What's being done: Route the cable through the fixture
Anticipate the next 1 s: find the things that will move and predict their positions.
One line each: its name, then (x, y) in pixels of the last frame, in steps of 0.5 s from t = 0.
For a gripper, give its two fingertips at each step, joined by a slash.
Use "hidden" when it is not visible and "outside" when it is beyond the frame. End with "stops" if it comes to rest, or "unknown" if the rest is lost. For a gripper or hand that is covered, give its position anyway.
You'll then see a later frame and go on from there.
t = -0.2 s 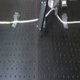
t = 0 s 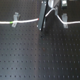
white cable: (43, 18) (46, 14) (49, 13)
robot gripper: (56, 15)/(56, 13) (63, 12)/(62, 10) (68, 11)/(67, 9)

